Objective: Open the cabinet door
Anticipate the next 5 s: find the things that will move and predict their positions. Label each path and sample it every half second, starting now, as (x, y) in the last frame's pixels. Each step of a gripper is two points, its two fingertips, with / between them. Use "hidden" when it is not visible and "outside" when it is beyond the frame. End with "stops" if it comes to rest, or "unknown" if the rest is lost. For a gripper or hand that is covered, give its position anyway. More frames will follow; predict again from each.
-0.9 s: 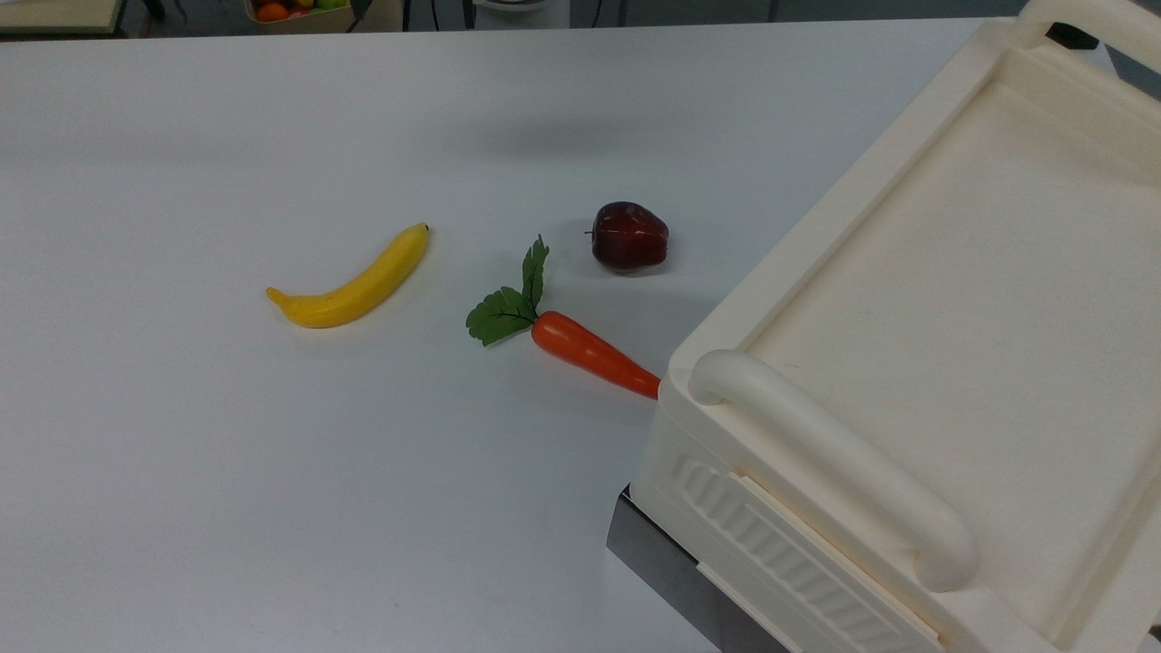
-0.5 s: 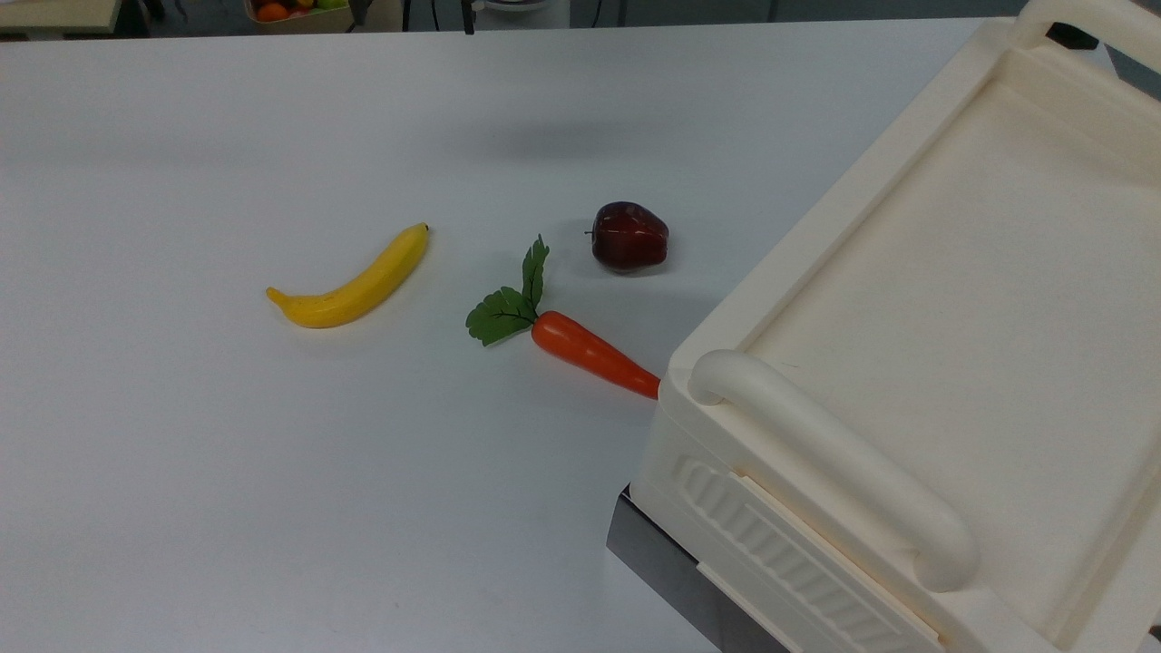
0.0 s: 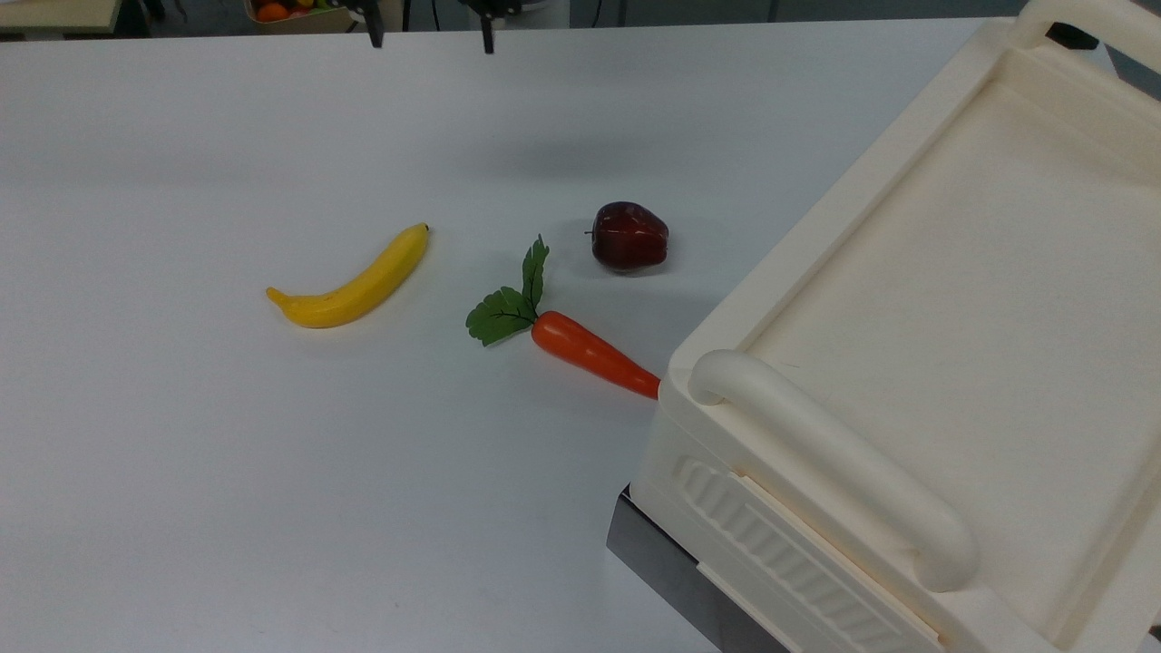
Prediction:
gripper: (388, 44)/(489, 48) (498, 87)/(608, 75) (641, 105)/(750, 75) (719, 120)/(819, 79) (745, 128)/(843, 85) (744, 132)/(842, 88) (752, 134)/(849, 90) (810, 169)/(897, 125) (842, 168)/(892, 141) (860, 168)/(895, 148) (872, 162)/(886, 155)

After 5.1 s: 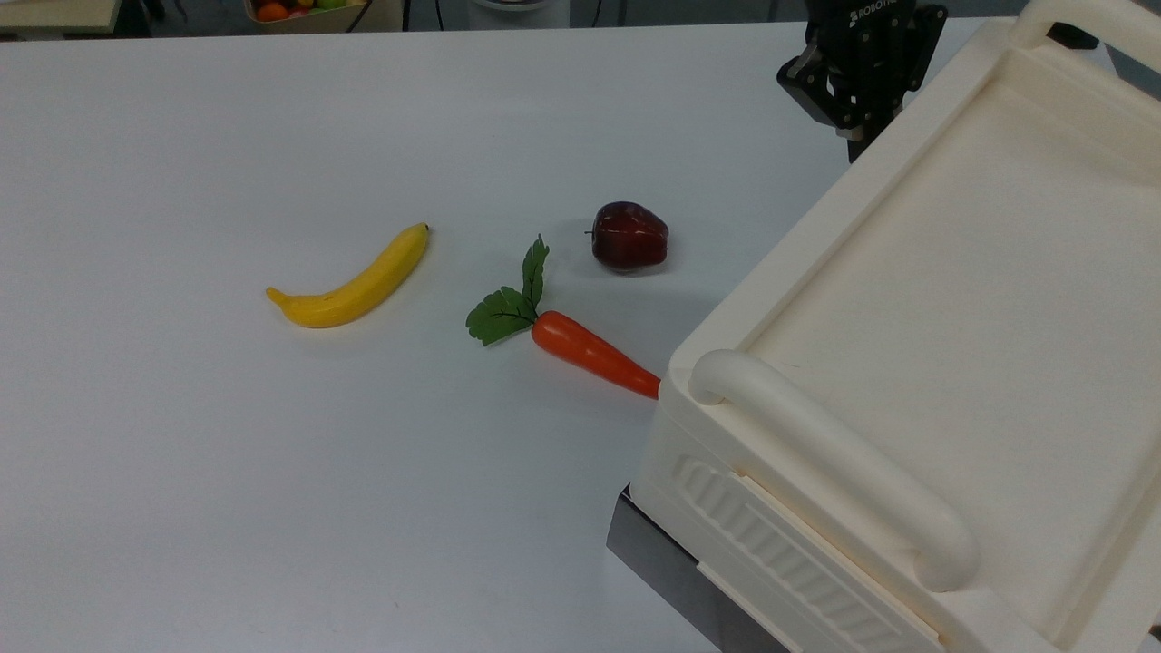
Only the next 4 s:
cream cabinet door with copper handle: hidden (796, 239) (772, 213) (762, 207) (757, 204) (752, 202) (710, 204) (608, 230) (541, 256)
gripper: (872, 162)/(885, 154) (842, 142)/(856, 134) (787, 102)/(810, 90) (652, 59)/(749, 19) outside (869, 25)/outside (811, 88)/(913, 43) (606, 82)/(720, 58) (478, 70)/(586, 69)

